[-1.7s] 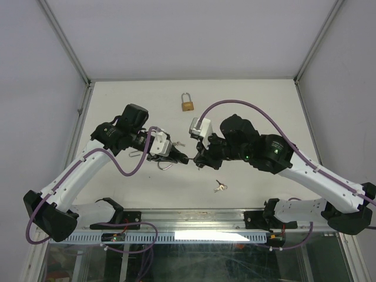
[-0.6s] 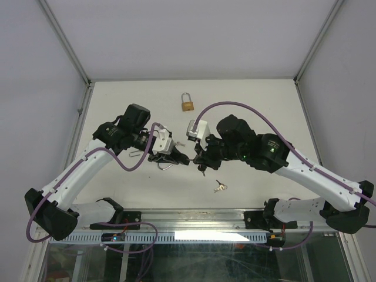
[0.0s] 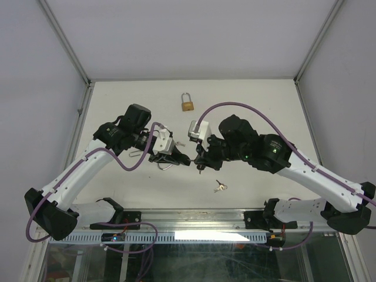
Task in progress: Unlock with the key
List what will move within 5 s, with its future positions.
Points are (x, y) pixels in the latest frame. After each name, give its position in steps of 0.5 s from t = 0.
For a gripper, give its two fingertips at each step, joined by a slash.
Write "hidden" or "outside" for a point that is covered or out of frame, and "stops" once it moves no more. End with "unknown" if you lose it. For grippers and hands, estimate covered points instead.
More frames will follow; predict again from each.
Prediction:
black-headed keys: (199, 165) (200, 167) (201, 166) (201, 165) (200, 164) (199, 162) (202, 165) (205, 167) (208, 169) stops
robot's right gripper: (195, 161)/(195, 161) (196, 163)/(197, 162) (197, 163)/(197, 163) (197, 161)/(197, 161) (196, 161)/(196, 160) (196, 158)/(196, 157) (195, 160)/(196, 160) (198, 161)/(198, 161) (205, 165)/(205, 165) stops

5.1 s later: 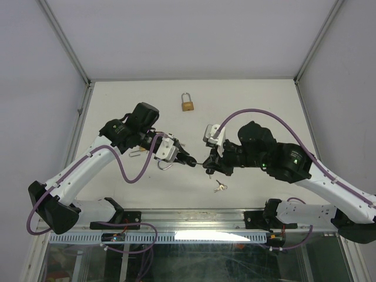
black padlock: (187, 159) (188, 160) (188, 160) (187, 160) (187, 159) (187, 159) (187, 156) (190, 148) stops
black-headed keys: (207, 169) (206, 168) (206, 168) (205, 167) (205, 166) (205, 165) (205, 162) (203, 153) stops
robot's left gripper: (189, 158)/(186, 163) (189, 159)/(186, 164) (189, 159)/(186, 164) (188, 159)/(186, 164) (188, 157)/(186, 163) (189, 159)/(187, 164) (190, 155)/(189, 161) (192, 149)/(192, 154) (189, 145)/(188, 151) (191, 149)/(190, 154) (191, 150)/(191, 155)
robot's right gripper: (204, 164)/(204, 164) (203, 165)/(203, 164) (202, 164)/(202, 164) (202, 163)/(202, 162) (201, 162)/(201, 162) (201, 163)/(201, 163) (198, 158)/(198, 158) (197, 149)/(197, 149) (195, 147)/(195, 146) (198, 160)/(203, 139) (191, 156)/(192, 149)

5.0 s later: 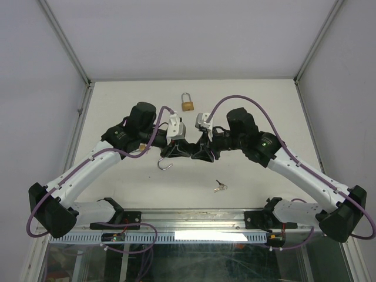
black padlock: (190, 149) (190, 148) (189, 144) (196, 136) (203, 127) (214, 121) (232, 120) (241, 126) (242, 129) (242, 130) hidden
black-headed keys: (203, 152) (203, 152) hidden hidden hidden (223, 132) (238, 130) (238, 138) (237, 141) (237, 142) hidden
robot's left gripper: (191, 150)/(191, 155) (192, 148)/(191, 156) (186, 140)/(185, 163) (184, 146)/(184, 147) (176, 121)/(177, 127) (176, 127)/(176, 148) (175, 129)/(175, 151) (174, 128)/(175, 150) (173, 127)/(176, 150) (141, 115)/(159, 124) (141, 122)/(158, 129)
robot's right gripper: (191, 156)/(192, 149) (191, 155)/(192, 149) (194, 149)/(196, 143) (193, 146)/(195, 142) (189, 138)/(192, 138) (223, 118)/(227, 121) (233, 121)/(237, 124) (236, 131)/(239, 135) (243, 128)/(256, 140) (205, 92)/(224, 94) (180, 112)/(197, 110)

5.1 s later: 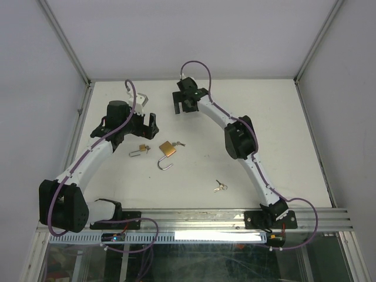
brass padlock with long shackle: hidden hidden hidden (201, 131) (207, 168) (201, 170) (199, 169) (197, 165) (191, 159) (180, 163) (181, 156)
robot's left gripper: (141, 123)/(158, 130) (141, 122)/(158, 129) (140, 121)/(158, 128) (148, 123)/(162, 133) (168, 146)/(172, 162) (180, 157)/(177, 173) (191, 158)/(188, 168) (187, 164)/(187, 164) (172, 167)/(172, 167) (169, 165)/(170, 166) (172, 156)/(172, 157)
robot's right gripper: (180, 111)/(197, 109) (181, 109)/(195, 107) (184, 108)/(194, 106) (199, 137)/(209, 133) (206, 174)/(215, 169) (200, 177)/(208, 173) (198, 176)/(205, 173) (197, 173)/(204, 171) (206, 146)/(218, 141) (223, 137)/(241, 135) (230, 135)/(249, 134)

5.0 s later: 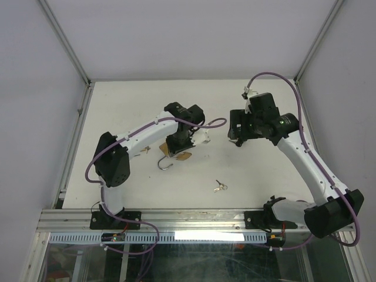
brass padlock with long shackle: (181, 156) (148, 165) (136, 166) (136, 164) stops
silver keys on a ring: (221, 187) (221, 187) (221, 187) (221, 187) (221, 187) (221, 187) (221, 188) (220, 189) (217, 183) (202, 167) (197, 157)
robot's left gripper: (171, 156)/(171, 157) (133, 162)/(134, 163) (127, 166)/(128, 167) (130, 160)/(131, 163) (136, 151)/(139, 168) (152, 142)/(156, 162) (171, 139)/(178, 158) (173, 138)/(180, 157) (175, 139)/(182, 158) (180, 142)/(181, 165) (181, 128)/(180, 151)
robot's right gripper: (230, 135)/(249, 134) (227, 133)/(246, 131) (224, 135)/(243, 133) (224, 135)/(242, 132) (223, 136)/(242, 132) (220, 164)/(238, 163) (218, 185)/(233, 184) (218, 189)/(228, 189) (222, 188)/(222, 188) (203, 168)/(203, 168) (200, 160)/(200, 160)

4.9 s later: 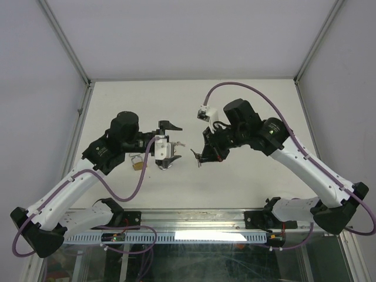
silver keys on a ring: (197, 157) (197, 156) (200, 150) (201, 149) (201, 148) (200, 145) (198, 143) (197, 141) (195, 135) (195, 128) (194, 126)
robot's left gripper: (182, 130)/(182, 155) (185, 124)/(183, 149) (187, 134)/(185, 154) (188, 134)/(186, 154) (188, 135)/(186, 152) (191, 136)/(191, 146) (197, 136)/(197, 143) (197, 138)/(197, 138) (193, 128)/(193, 129) (192, 120)/(192, 120) (192, 117)/(192, 118)
robot's right gripper: (201, 160)/(201, 160) (200, 161)/(200, 160) (204, 153)/(204, 153) (204, 151)/(205, 151) (205, 151)/(205, 151) (203, 148)/(203, 147) (201, 146)/(201, 145) (201, 146)/(201, 146) (202, 156)/(215, 137) (196, 130)/(198, 121) (191, 130)/(192, 123)

